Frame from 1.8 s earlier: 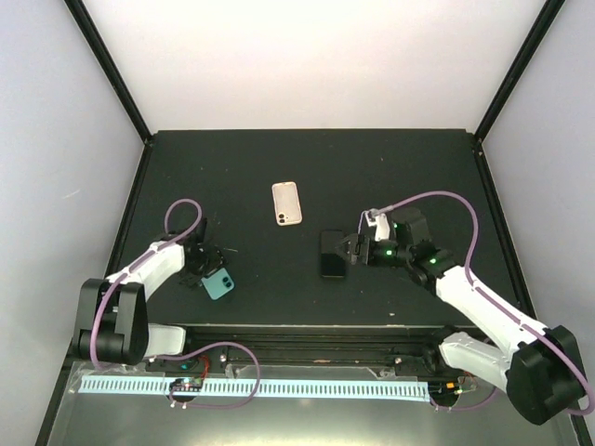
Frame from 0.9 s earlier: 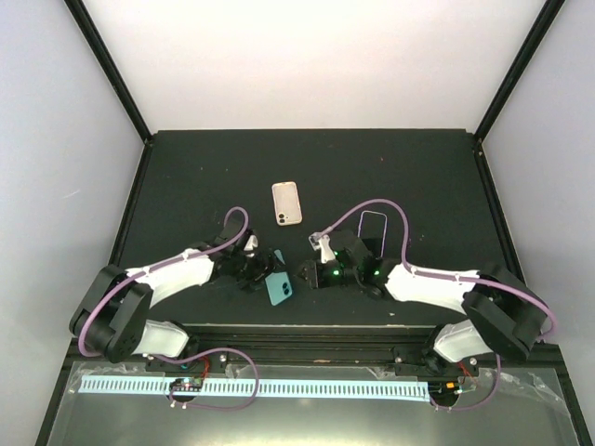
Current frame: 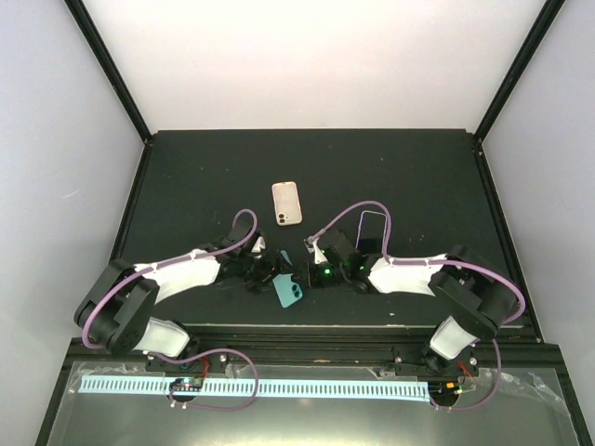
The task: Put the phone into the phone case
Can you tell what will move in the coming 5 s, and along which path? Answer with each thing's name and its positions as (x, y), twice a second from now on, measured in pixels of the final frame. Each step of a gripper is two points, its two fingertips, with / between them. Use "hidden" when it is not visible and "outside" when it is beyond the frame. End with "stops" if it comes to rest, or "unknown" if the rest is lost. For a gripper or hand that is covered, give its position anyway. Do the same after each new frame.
teal phone: (285, 280) (292, 278) (300, 274) (307, 270) (314, 269) (323, 266) (328, 269) (326, 270) (314, 265) (300, 261) (295, 260)
pink phone case: (287, 203) (287, 203) (287, 203) (287, 203) (284, 211) (272, 240) (279, 262) (285, 266) stops
robot's left gripper: (275, 286)/(294, 271) (273, 261)/(298, 249) (265, 217)/(279, 212) (270, 213)/(280, 210) (275, 216)/(276, 216) (259, 251)/(261, 251) (267, 280)/(271, 279) (276, 279)/(288, 273) (248, 265)/(259, 257) (254, 260)/(263, 252) (259, 258)/(266, 251)
robot's right gripper: (292, 279)/(293, 279) (298, 280)/(299, 280) (306, 274)/(308, 274) (315, 270)/(316, 270) (322, 271)/(323, 271) (331, 269)/(332, 269) (336, 272)/(337, 272) (334, 273)/(335, 273) (322, 266)/(324, 265) (304, 261)/(305, 261) (297, 260)/(299, 259)

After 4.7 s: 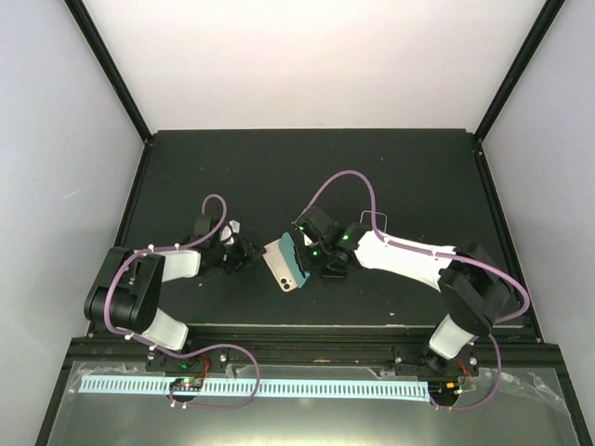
teal phone: (295, 260) (295, 259) (295, 259) (293, 257) (289, 255) (282, 255) (279, 259) (277, 261) (277, 261) (275, 263) (272, 265)
robot's left gripper: (257, 259)/(265, 251) (261, 257)/(267, 251) (263, 255)/(268, 250) (263, 255)/(268, 250) (263, 255)/(267, 251) (254, 252)/(258, 248) (246, 249)/(252, 243) (245, 260)/(253, 254) (250, 265)/(257, 260) (248, 266)/(254, 262) (246, 267)/(252, 263)
robot's right gripper: (298, 260)/(299, 259) (296, 259)/(297, 258) (296, 257)/(297, 256) (296, 254)/(297, 254) (290, 255)/(293, 254) (277, 260)/(283, 257) (269, 265)/(280, 262) (274, 256)/(294, 250) (277, 255)/(298, 252) (277, 261)/(296, 258) (273, 265)/(288, 265)

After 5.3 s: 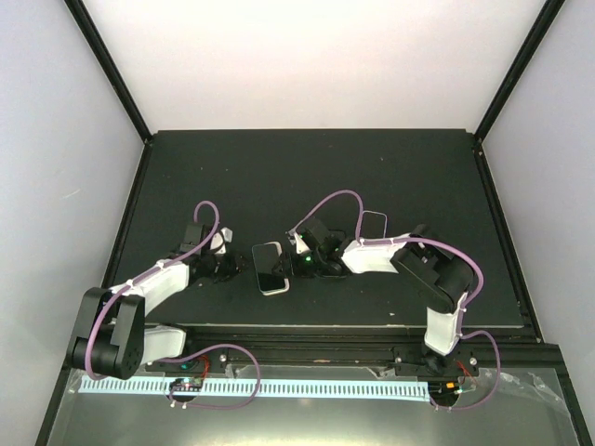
robot's left gripper: (246, 268)/(253, 264) (252, 272)/(258, 269) (259, 268)/(262, 267) (260, 265)/(265, 263) (258, 260)/(264, 258) (265, 258)/(265, 258) (264, 257)/(266, 257) (258, 258)/(260, 257) (260, 257)/(262, 256) (266, 258)/(267, 258) (251, 256)/(263, 249)
robot's right gripper: (273, 272)/(286, 273) (274, 270)/(286, 270) (275, 270)/(287, 270) (279, 265)/(290, 266) (281, 261)/(291, 262) (281, 259)/(290, 260) (281, 257)/(290, 259) (276, 251)/(283, 255) (274, 253)/(279, 256) (278, 258)/(280, 259) (281, 261)/(282, 262)

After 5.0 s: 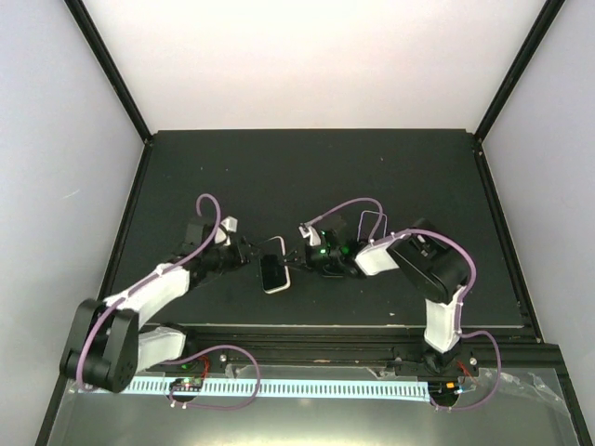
teal phone: (273, 265) (273, 256) (274, 254) stops
pink phone case: (273, 265) (273, 256) (274, 254) stops
robot's left gripper: (251, 256)/(263, 250) (247, 243)/(258, 237) (254, 234)/(253, 233) (251, 229)/(248, 229) (253, 230)/(251, 229) (254, 229)/(254, 227) (254, 229)/(253, 226) (253, 226)/(253, 225) (255, 225)/(255, 224) (257, 237)/(258, 232) (259, 236)/(259, 235)
robot's right gripper: (280, 261)/(282, 262) (282, 253)/(283, 253) (285, 250)/(285, 251) (287, 248)/(287, 249) (286, 249)/(286, 250) (284, 250)/(284, 250) (286, 252)/(285, 253) (287, 253)/(286, 254) (286, 252)/(285, 253) stops

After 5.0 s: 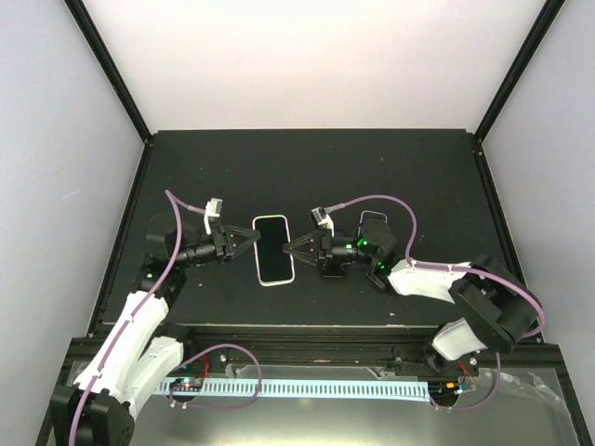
teal phone: (273, 250) (273, 239) (276, 231) (276, 231) (278, 230) (278, 232) (278, 235) (278, 238) (282, 246) (287, 251) (292, 253)
pink phone case: (273, 250) (273, 239) (276, 231) (276, 231) (278, 230) (278, 232) (278, 235) (278, 238) (282, 246) (287, 251) (292, 253)
robot's left gripper: (259, 236)/(259, 235) (259, 242)/(261, 237) (261, 247)/(261, 246) (259, 247)/(262, 243) (261, 252)/(262, 251) (262, 249)/(263, 248) (264, 248)/(265, 247) (260, 251)/(263, 248) (238, 252)/(258, 242) (231, 256)/(255, 248) (233, 256)/(256, 250)
robot's right gripper: (284, 248)/(284, 249) (284, 237)/(284, 239) (287, 231)/(286, 232) (286, 232)/(286, 233) (287, 230)/(288, 231) (287, 231)/(289, 236) (288, 243)/(289, 244) (287, 248)/(288, 249) (293, 258)/(294, 259) (295, 263)/(296, 264) (296, 259)/(300, 260)

